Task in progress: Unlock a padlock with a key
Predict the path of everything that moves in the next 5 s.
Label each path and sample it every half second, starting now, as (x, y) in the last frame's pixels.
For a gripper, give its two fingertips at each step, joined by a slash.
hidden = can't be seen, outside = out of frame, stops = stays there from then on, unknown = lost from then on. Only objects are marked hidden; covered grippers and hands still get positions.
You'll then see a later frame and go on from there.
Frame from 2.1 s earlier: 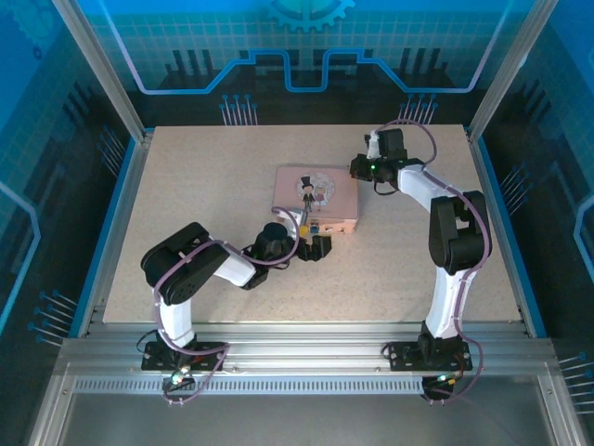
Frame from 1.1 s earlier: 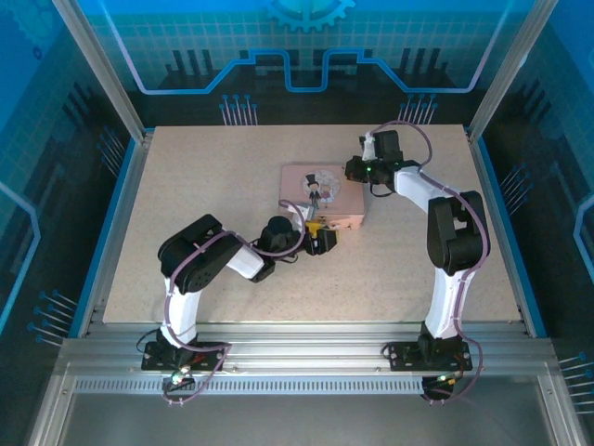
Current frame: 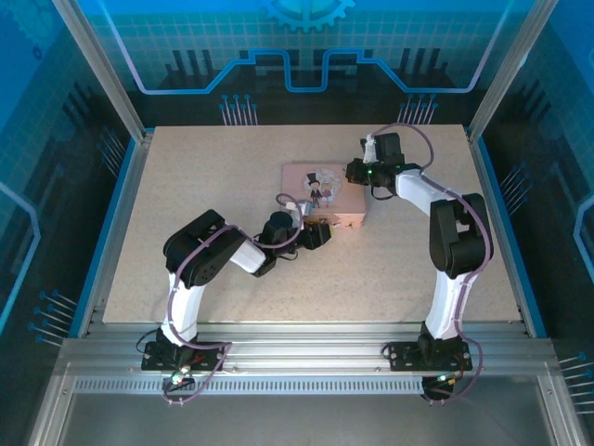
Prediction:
robot's right gripper: (349, 172)/(350, 172) (350, 173)/(350, 174) (350, 174)/(350, 174) (350, 174)/(350, 175) (350, 175)/(350, 175) (351, 179)/(352, 179) (359, 186)/(359, 186) (360, 213)/(361, 213) (362, 232)/(362, 232) (353, 241)/(353, 241) (352, 227)/(352, 227)

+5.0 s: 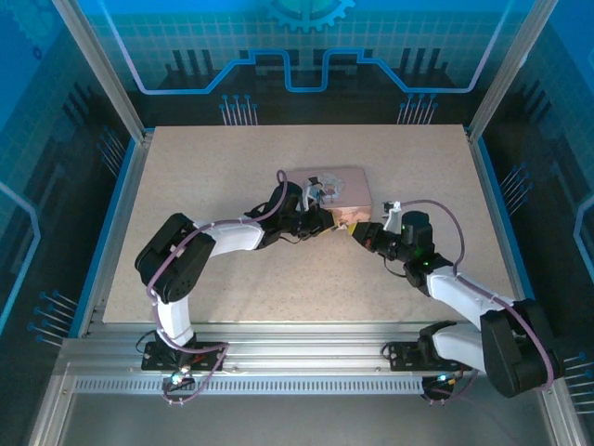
pink cartoon box: (328, 199) (329, 198) (328, 197) (328, 196) (328, 196) (326, 194) (323, 189) (321, 187) (320, 186) (319, 185) (316, 182)
small padlock: (334, 226) (335, 225) (335, 223) (335, 222) (335, 221) (334, 219) (332, 215) (332, 211) (331, 210) stops
small metal key: (343, 224) (343, 223) (343, 221) (343, 219) (343, 218) (343, 216) (341, 211) (340, 208) (339, 206) stops
robot's left gripper: (334, 221)/(336, 220) (334, 220)/(336, 219) (335, 217)/(336, 216) (335, 216)/(337, 215) (335, 215)/(337, 214) (335, 214)/(336, 212) (331, 208)/(333, 207) (331, 206)/(333, 204) stops
robot's right gripper: (352, 227)/(352, 227) (349, 231)/(350, 231) (344, 229)/(345, 229) (344, 229)/(345, 230) (344, 228)/(344, 228) (342, 226)/(343, 227) (338, 221)/(338, 221) (339, 217)/(340, 217) (338, 216)/(338, 216) (336, 213)/(336, 213) (333, 210)/(333, 211)

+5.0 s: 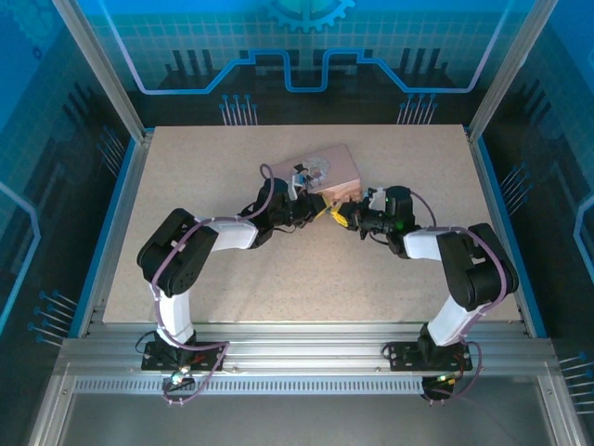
pink cartoon box: (316, 182) (315, 181) (319, 190) (325, 202) (326, 203) (326, 202) (327, 202) (327, 202) (324, 206) stops
small padlock: (329, 206) (327, 206) (328, 219) (330, 232) (331, 232) (331, 232) hidden hidden hidden hidden hidden
small metal key: (336, 203) (334, 203) (335, 218) (338, 231) (340, 231) hidden hidden hidden hidden hidden hidden
robot's left gripper: (329, 203)/(330, 202) (328, 203)/(329, 202) (327, 214)/(329, 213) (329, 227)/(331, 226) (330, 228)/(332, 227) (330, 227)/(332, 226) (331, 226)/(332, 225) (330, 227)/(332, 226) (325, 232)/(329, 230) (321, 236)/(324, 235) (322, 236)/(323, 235)
robot's right gripper: (333, 210)/(333, 211) (331, 210)/(332, 211) (333, 219)/(334, 225) (349, 232)/(354, 237) (341, 241)/(351, 242) (332, 241)/(343, 239) (330, 237)/(339, 234) (333, 238)/(334, 238) (330, 243)/(330, 243) (326, 249)/(327, 249) (328, 250)/(338, 248)

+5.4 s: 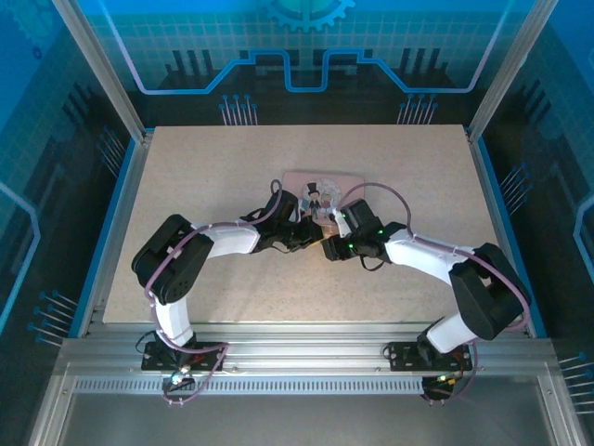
robot's left gripper: (322, 235)/(323, 235) (320, 234)/(321, 233) (320, 233)/(322, 233) (319, 234)/(323, 232) (302, 237)/(311, 230) (303, 239)/(313, 232) (309, 238)/(320, 231) (299, 242)/(312, 234) (289, 248)/(304, 239) (280, 253)/(303, 243) (276, 257)/(299, 248)
robot's right gripper: (329, 248)/(341, 245) (325, 247)/(335, 244) (322, 246)/(329, 244) (325, 246)/(326, 246) (325, 245)/(325, 245) (326, 248)/(326, 247) (328, 249)/(329, 248) (329, 246)/(330, 245) (333, 245)/(333, 244) stops

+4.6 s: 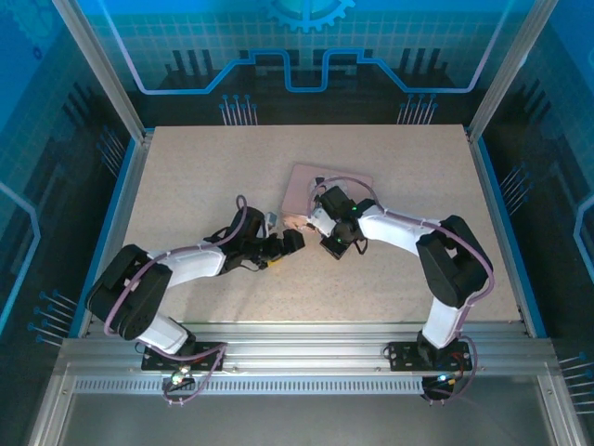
robot's left gripper: (280, 253)/(303, 243) (276, 257)/(299, 248) (275, 258)/(298, 249) (276, 256)/(299, 247) (274, 258)/(297, 250) (269, 254)/(292, 246) (259, 250)/(283, 241) (260, 237)/(285, 228) (261, 235)/(286, 226) (261, 237)/(286, 229) (255, 238)/(281, 229)
robot's right gripper: (333, 245)/(334, 244) (335, 245)/(335, 244) (337, 245)/(337, 245) (332, 242)/(332, 241) (325, 244)/(325, 243) (328, 240)/(328, 239) (348, 227)/(348, 227) (393, 216)/(393, 216) (406, 230)/(407, 230) (404, 238)/(408, 240) (402, 217)/(428, 231)

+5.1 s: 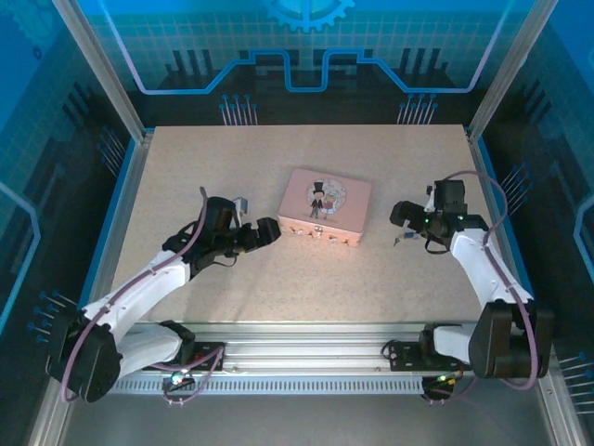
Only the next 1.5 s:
robot's left gripper: (248, 237)/(275, 228) (195, 218)/(228, 210) (177, 229)/(210, 223) (183, 224)/(215, 220)
robot's right gripper: (400, 215)/(429, 229) (386, 206)/(421, 208) (396, 208)/(430, 210) (391, 211)/(424, 211)

